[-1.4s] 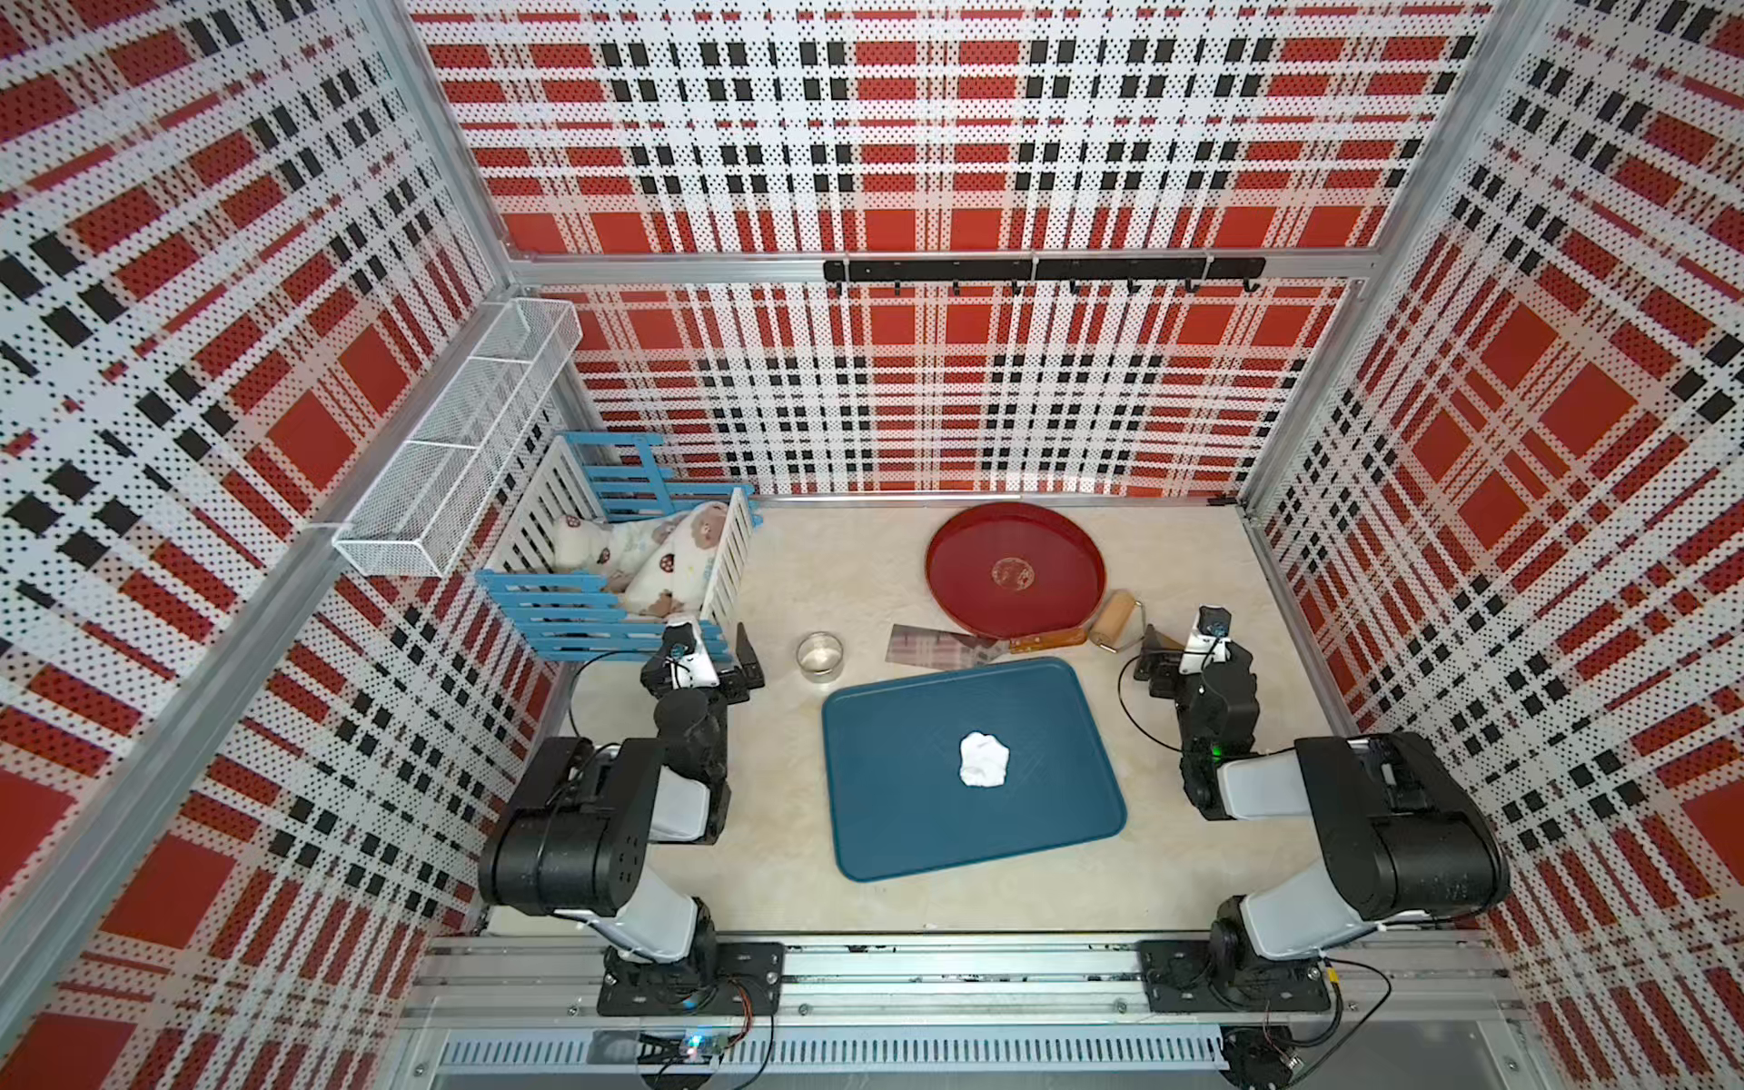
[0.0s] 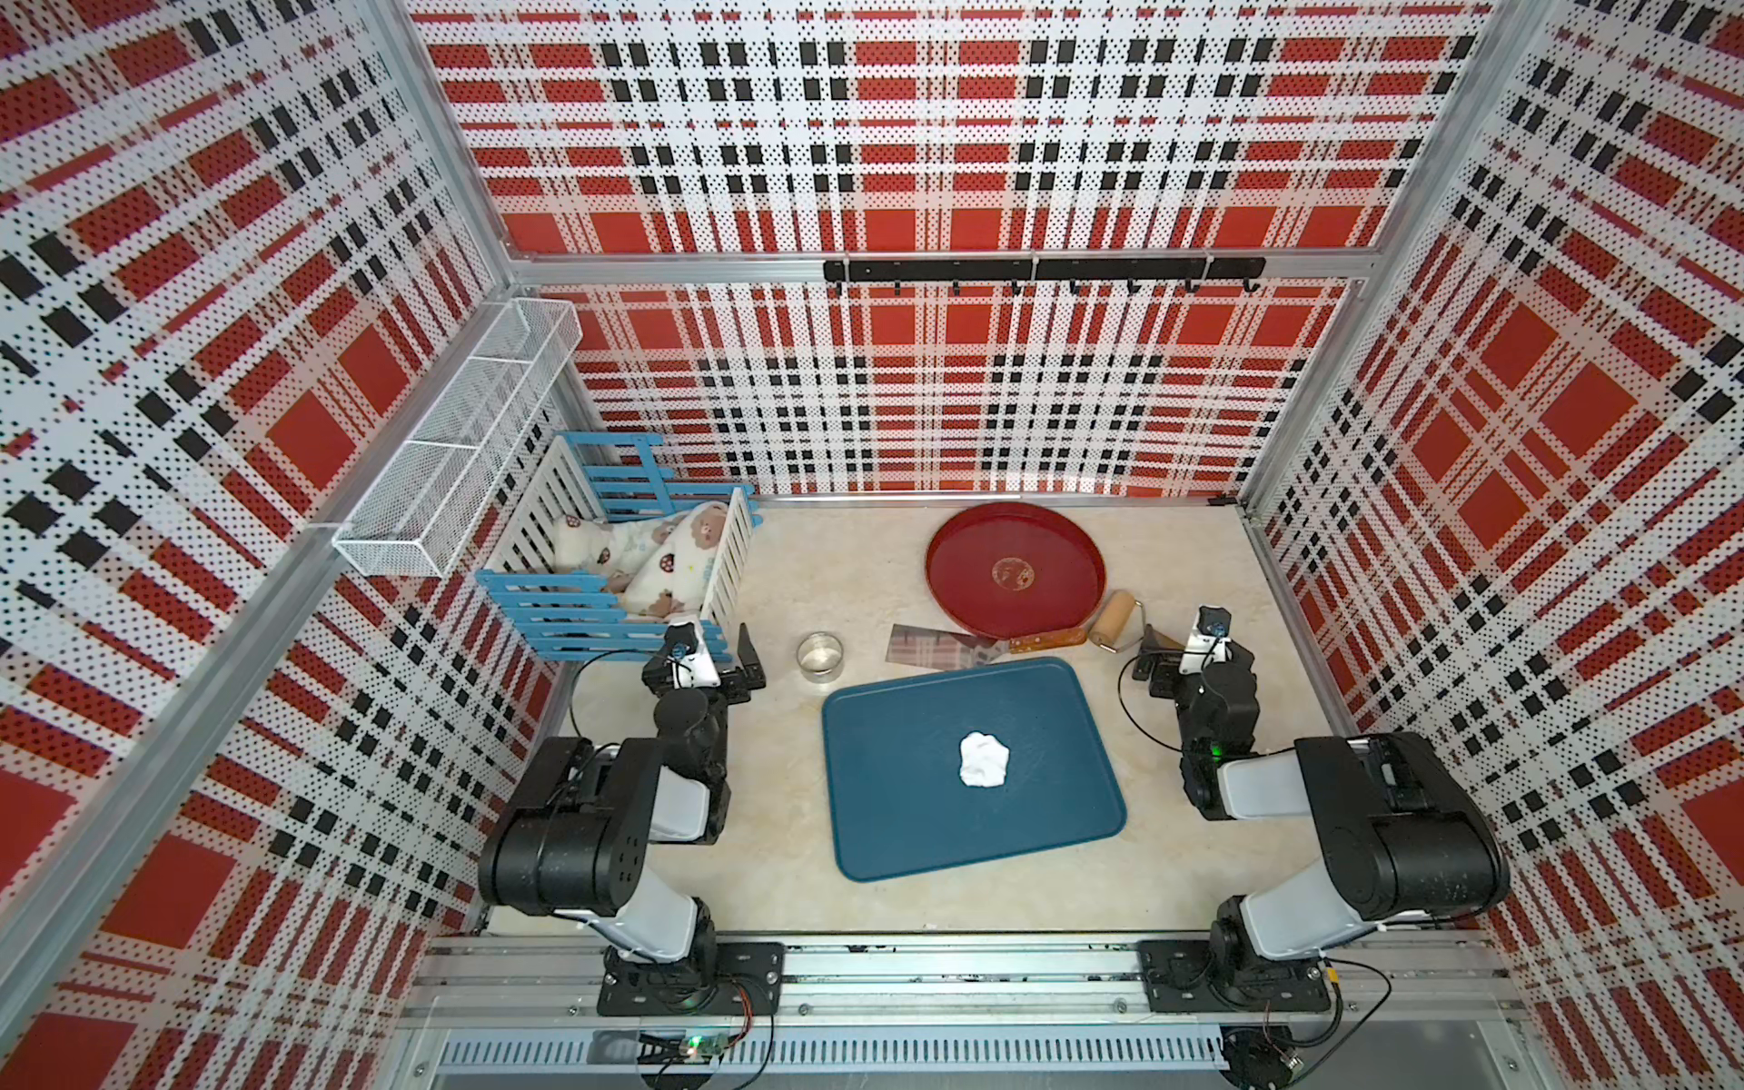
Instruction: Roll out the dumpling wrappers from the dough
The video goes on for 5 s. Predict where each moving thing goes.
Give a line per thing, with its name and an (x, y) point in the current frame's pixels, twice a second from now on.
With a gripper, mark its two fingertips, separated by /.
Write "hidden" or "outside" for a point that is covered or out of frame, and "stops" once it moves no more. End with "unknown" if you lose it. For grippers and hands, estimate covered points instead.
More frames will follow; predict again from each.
robot's left gripper: (674, 640)/(743, 628) (662, 634)/(733, 619) (621, 620)/(683, 585) (748, 597)/(799, 578) (840, 636)/(892, 635) stops
robot's right gripper: (1150, 627)/(1219, 635) (1160, 614)/(1228, 624) (1178, 584)/(1245, 602) (1128, 616)/(1174, 631) (1070, 627)/(1110, 645) (1106, 617)/(1148, 642) (1124, 629)/(1151, 647) (1116, 636)/(1137, 650) (1119, 640)/(1130, 648) (1129, 646)/(1133, 649) (1160, 645)/(1164, 648)

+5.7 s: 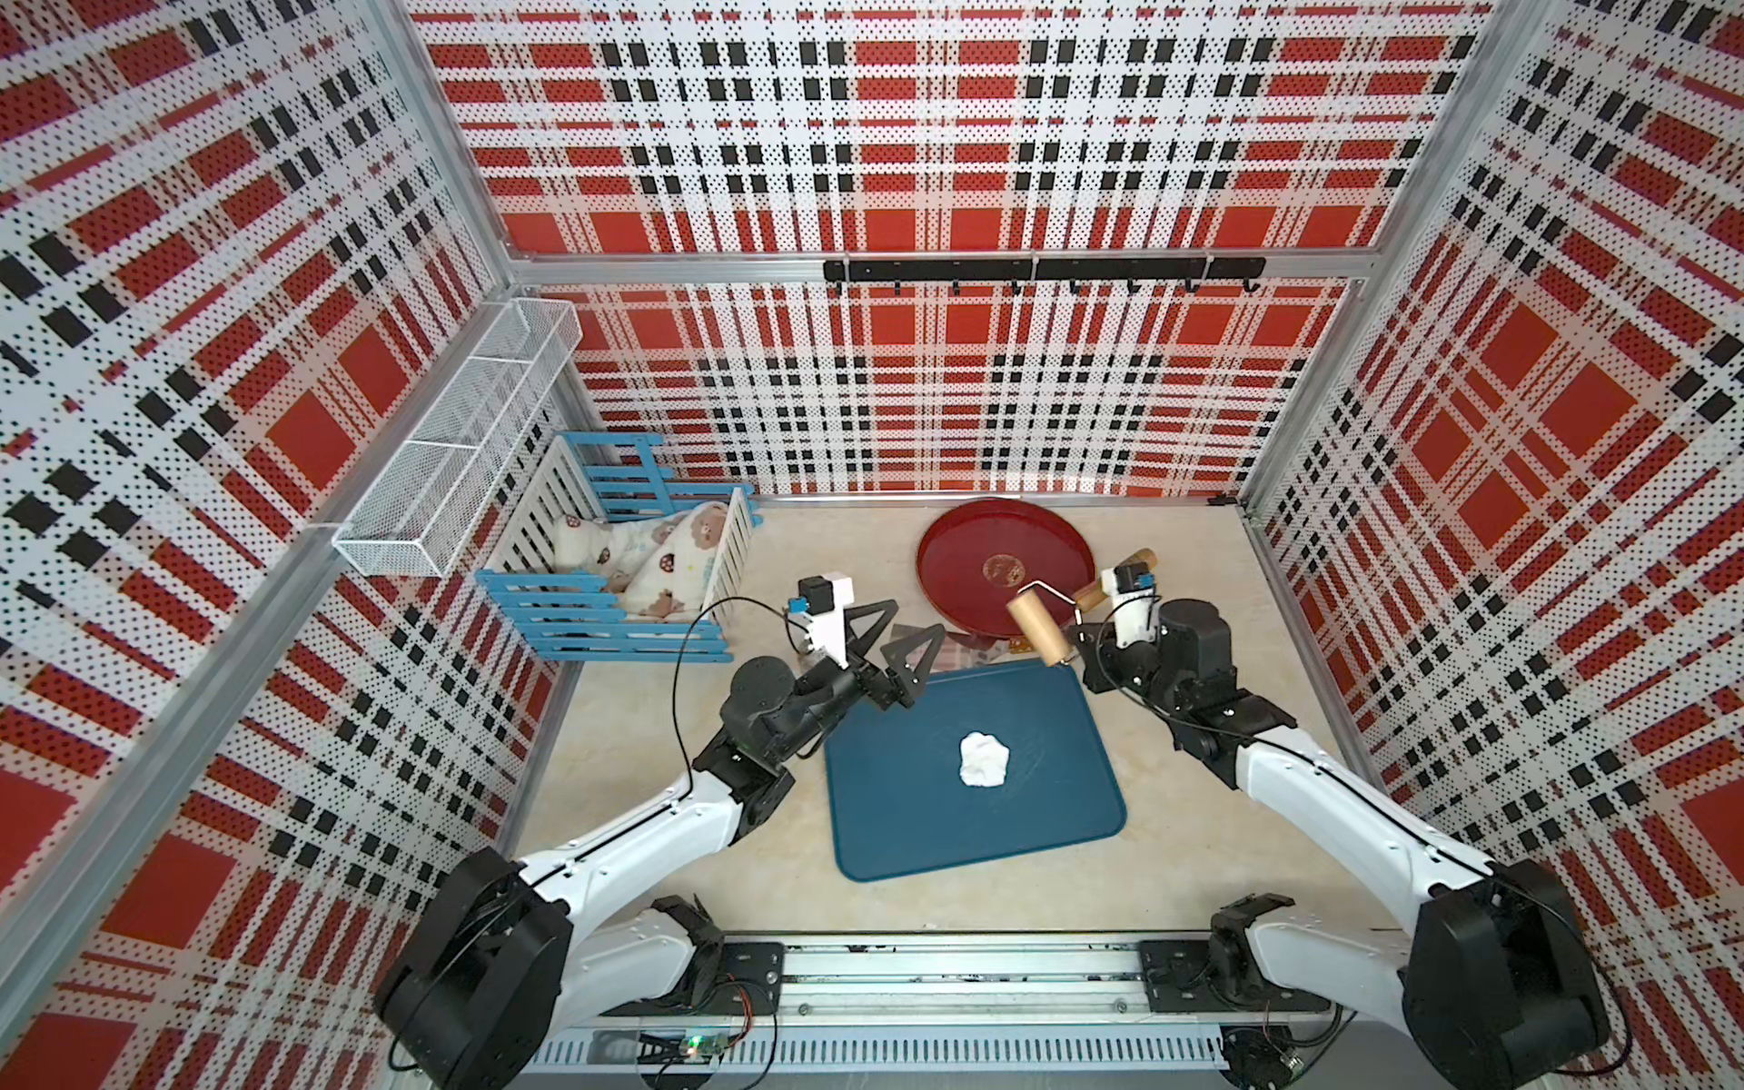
wooden dough roller: (1068, 610) (1044, 654) (1049, 670) (1040, 676) (1033, 677) (1011, 676) (1013, 691) stops
robot's left gripper: (896, 606)/(942, 632) (952, 639)/(983, 667) (1006, 661)/(1026, 680) (1013, 672)/(1015, 674) (1004, 670)/(1007, 673) (982, 673)/(985, 676) (980, 683)/(982, 687) (983, 692)/(984, 697) (942, 634)/(973, 677) (935, 616)/(992, 659) (1000, 649)/(1053, 697)
robot's right gripper: (1076, 628)/(1080, 627) (1043, 674)/(1046, 671) (1041, 686)/(1044, 681) (1042, 693)/(1045, 689) (1035, 703)/(1064, 661) (1060, 649)/(1106, 620) (1056, 621)/(1085, 607) (1056, 625)/(1066, 619) (1053, 625)/(1066, 624) (1061, 630)/(1076, 638) (1064, 630)/(1080, 639)

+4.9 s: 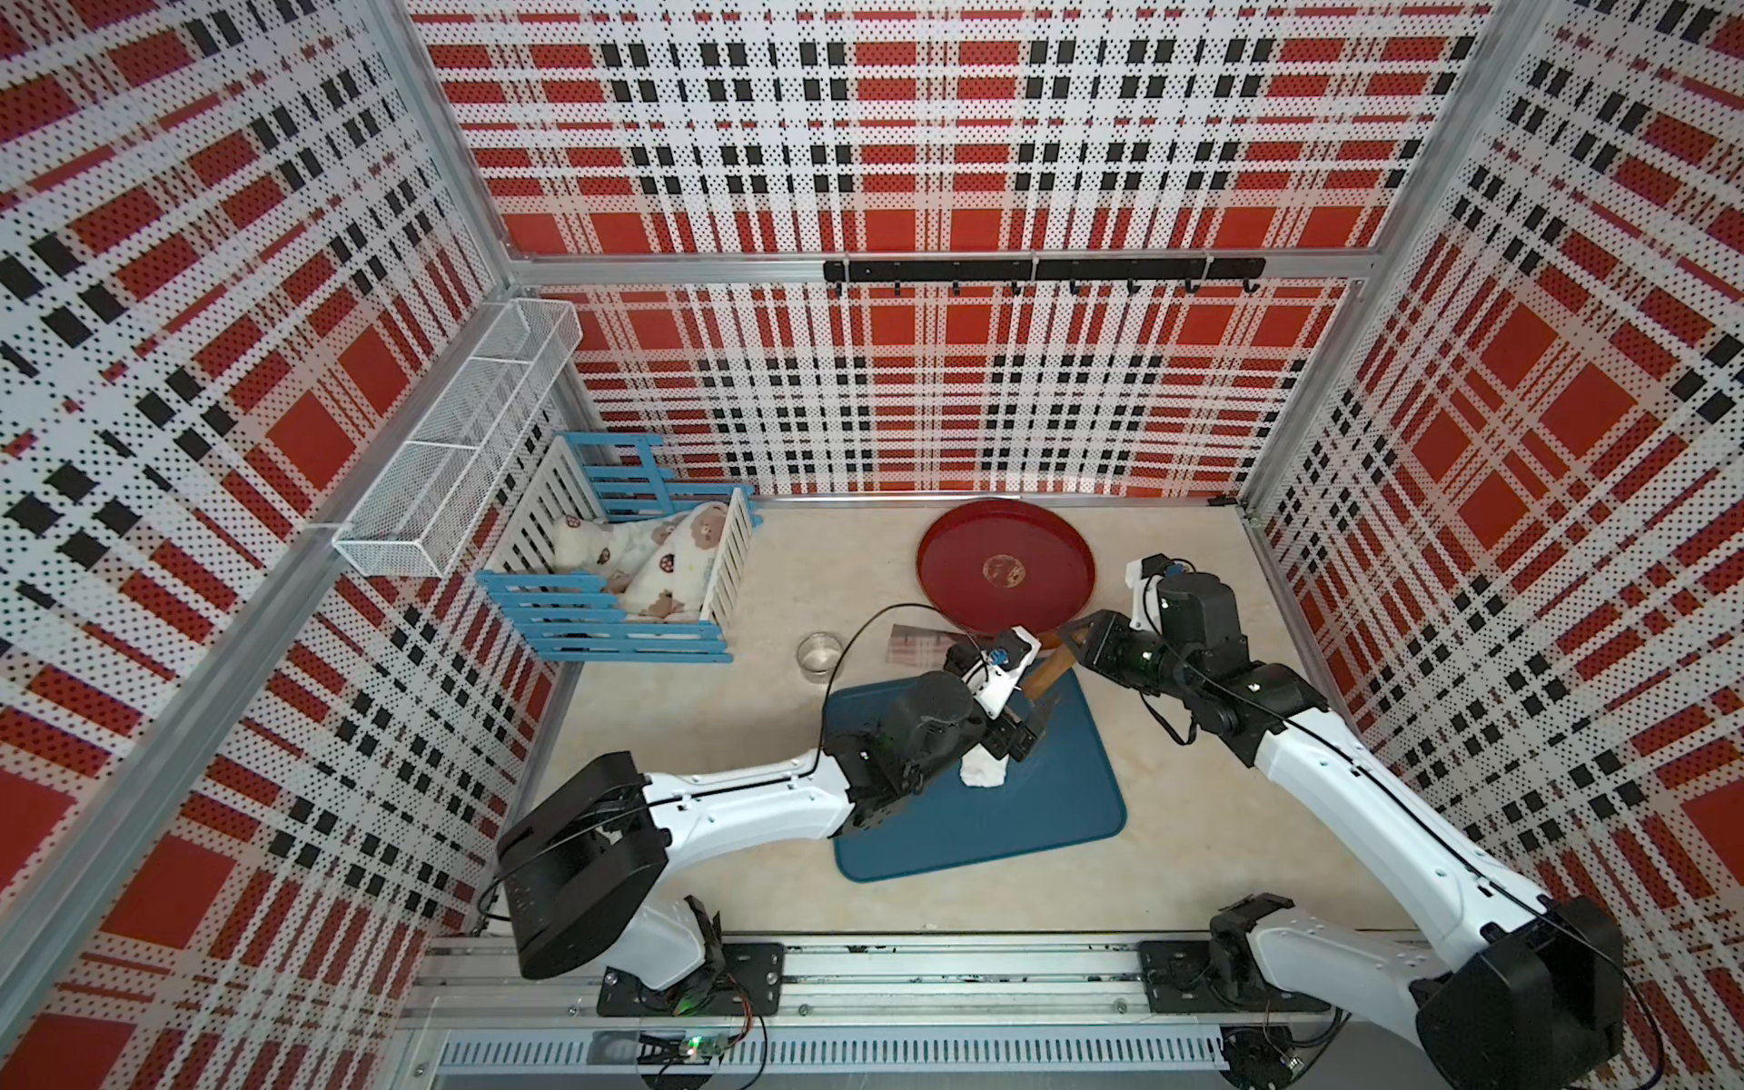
robot's left gripper: (1002, 645)/(1057, 693) (1015, 652)/(1064, 696) (1022, 669)/(1049, 694) (1025, 677)/(1041, 693) (992, 678)/(1006, 697) (997, 691)/(1008, 714) (999, 691)/(1010, 714) (1003, 691)/(1013, 714) (1001, 687)/(1017, 718) (943, 651)/(997, 707) (850, 684)/(914, 683)
robot's right gripper: (1063, 629)/(1079, 638) (1065, 632)/(1080, 642) (1066, 633)/(1082, 643) (1063, 622)/(1094, 639) (1072, 630)/(1104, 621) (1018, 664)/(1042, 651) (1000, 682)/(1017, 675) (1004, 679)/(1016, 673) (1003, 679)/(1016, 674) (1022, 663)/(1038, 661) (1036, 685)/(1055, 685)

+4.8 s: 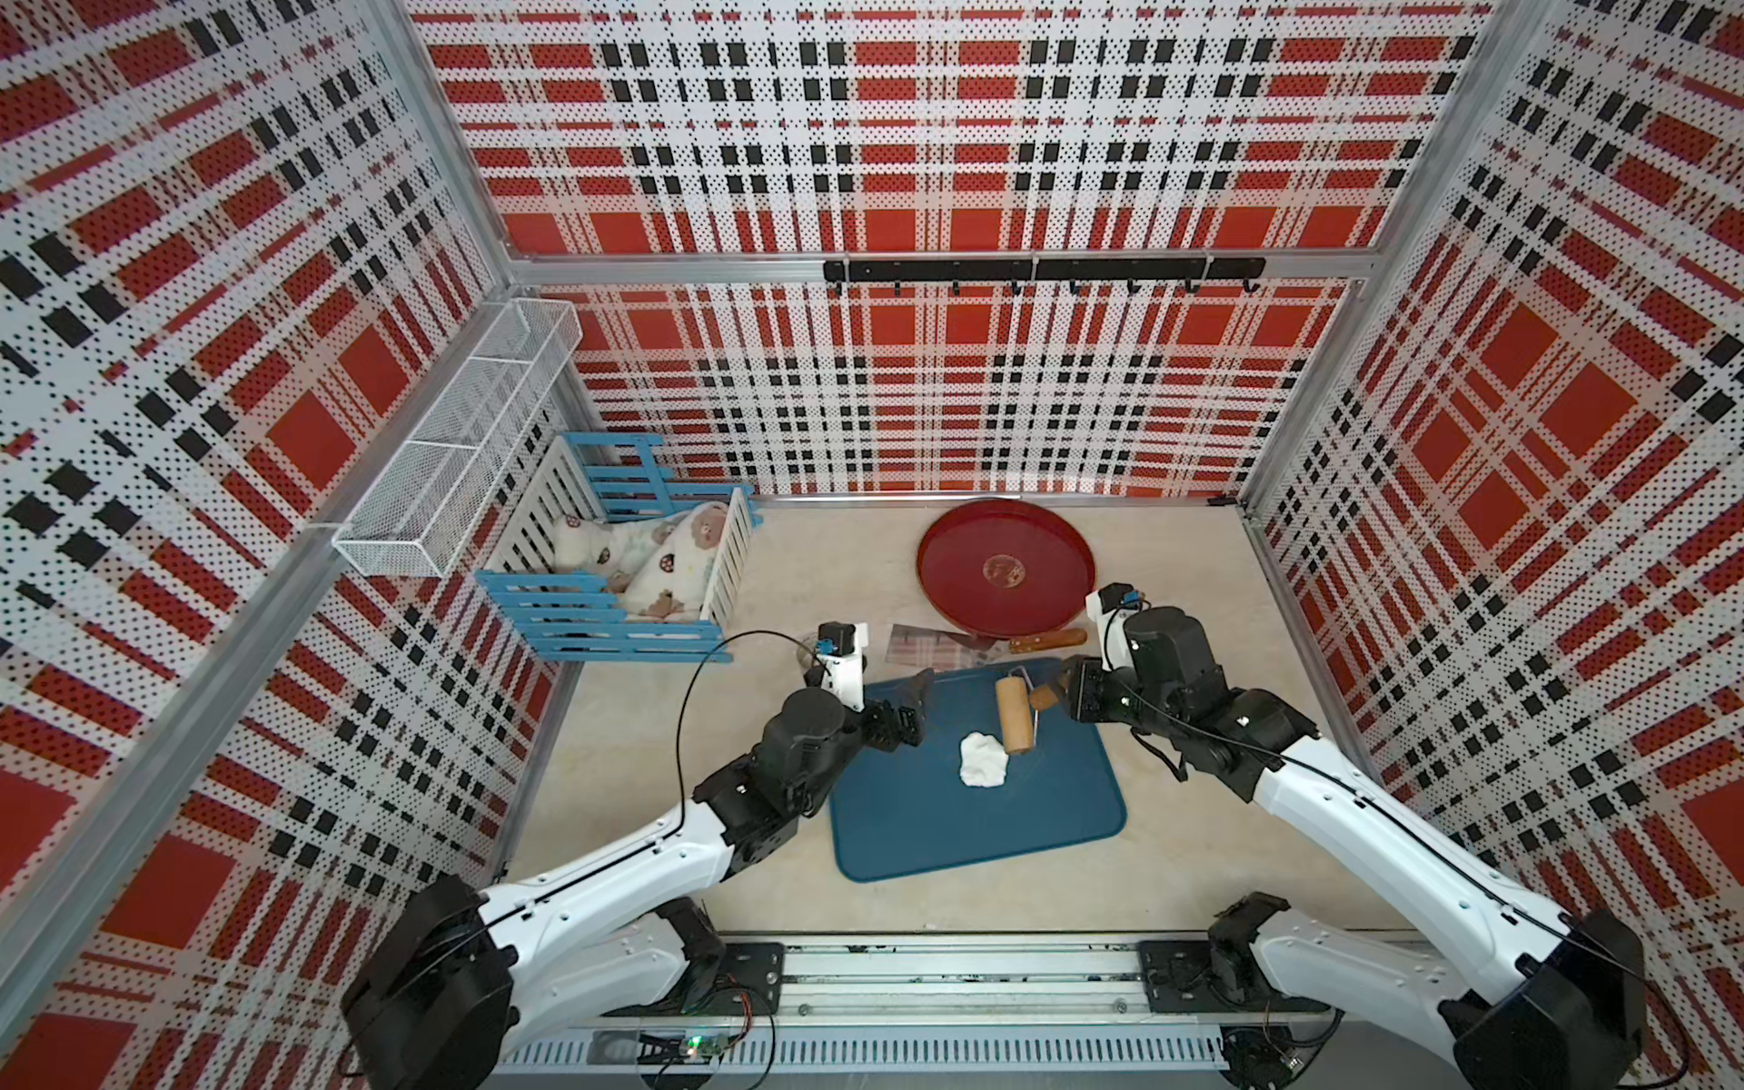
wooden dough roller: (1030, 706) (1011, 737) (1008, 745) (1006, 747) (1003, 742) (1000, 741) (997, 741) (998, 741) (995, 741) (1009, 741) (1016, 743)
robot's left gripper: (866, 660)/(932, 674) (828, 741)/(890, 730) (826, 767)/(886, 753) (820, 770)/(872, 756) (829, 769)/(870, 760) stops
robot's right gripper: (1045, 674)/(1063, 675) (1022, 703)/(1041, 703) (1019, 708)/(1039, 710) (1017, 707)/(1036, 709) (1014, 703)/(1034, 705) (1011, 704)/(1031, 706) (1016, 706)/(1036, 708) (1017, 704)/(1037, 707) (1007, 707)/(1027, 710) (1021, 710)/(1041, 713) (1032, 708)/(1051, 711)

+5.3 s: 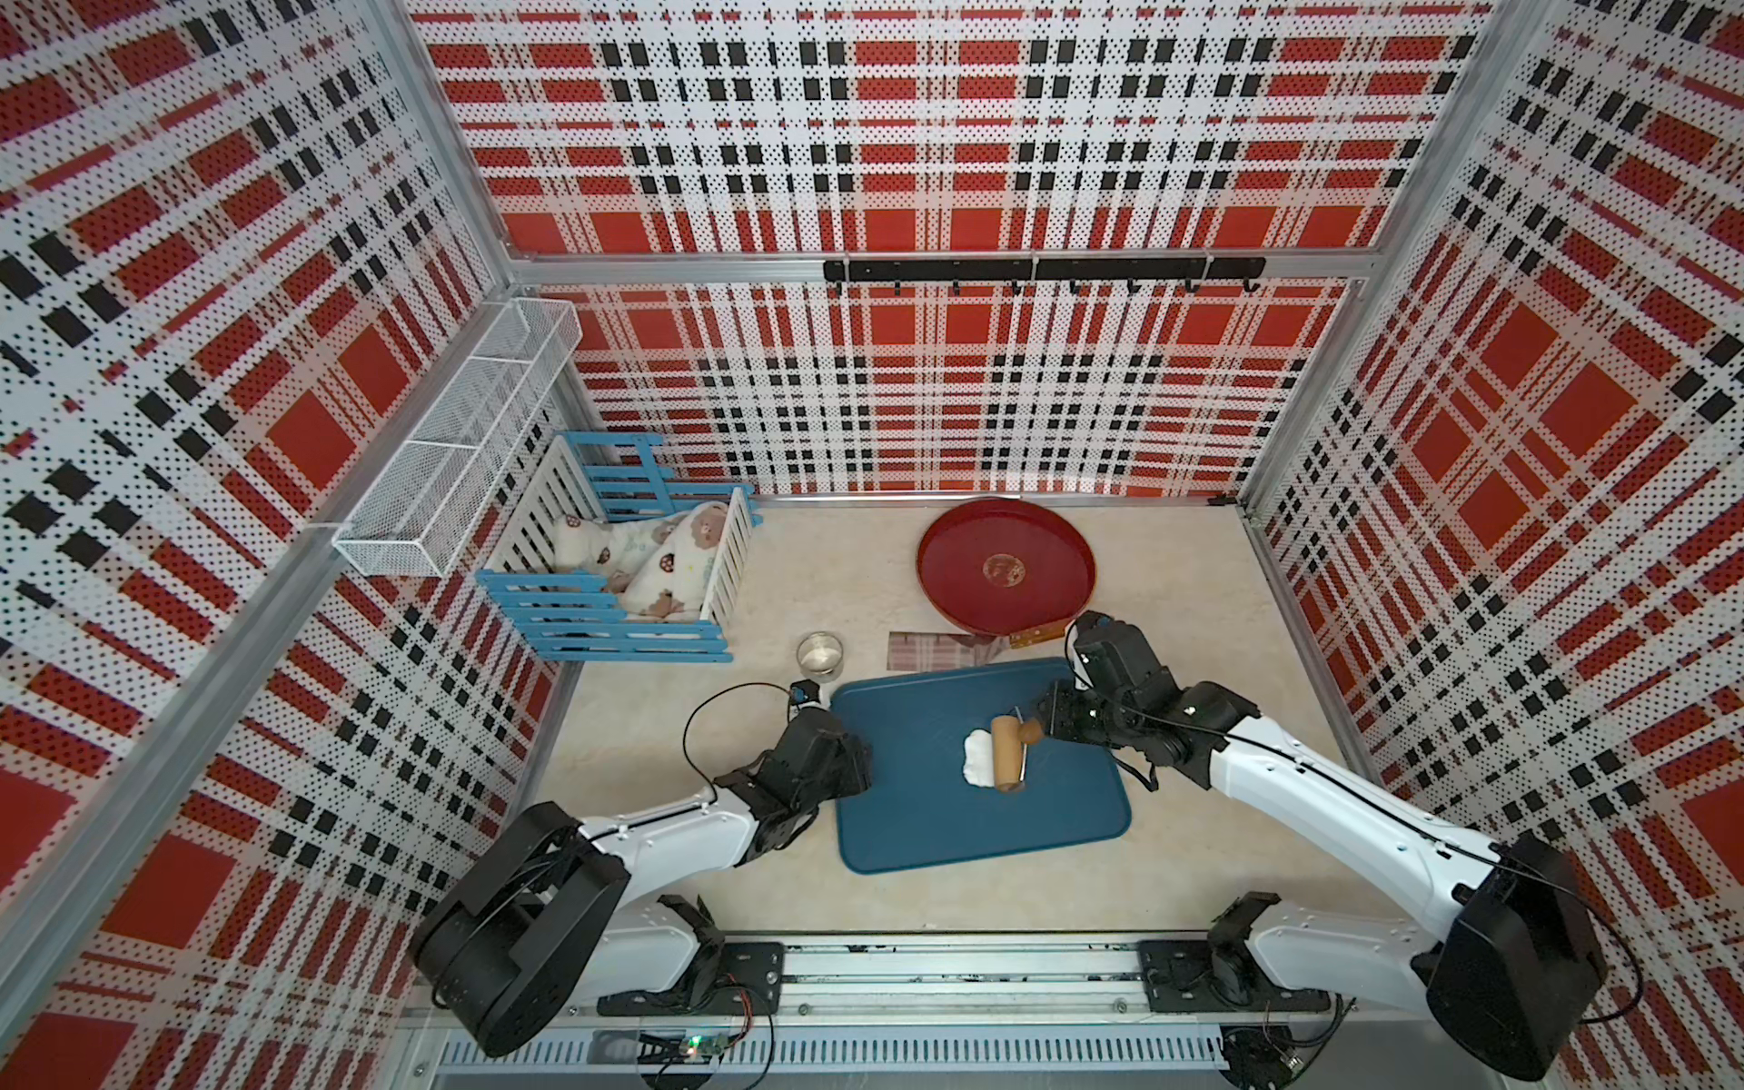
robot's left gripper: (834, 760)/(871, 752) (834, 759)/(871, 751) (834, 758)/(870, 750) (834, 757)/(870, 749) (834, 757)/(870, 749) (834, 757)/(870, 749) (834, 756)/(869, 748) (833, 756)/(868, 748) (829, 751)/(855, 744) (832, 743)/(841, 741) (824, 734)/(826, 734)
robot's right gripper: (1038, 709)/(1057, 712) (1015, 709)/(1033, 712) (1041, 710)/(1060, 714) (1017, 713)/(1035, 715) (1045, 712)/(1064, 716) (1012, 716)/(1030, 719) (1041, 715)/(1059, 719) (1016, 714)/(1034, 717) (1029, 714)/(1048, 718) (1007, 713)/(1026, 716) (997, 709)/(1015, 712)

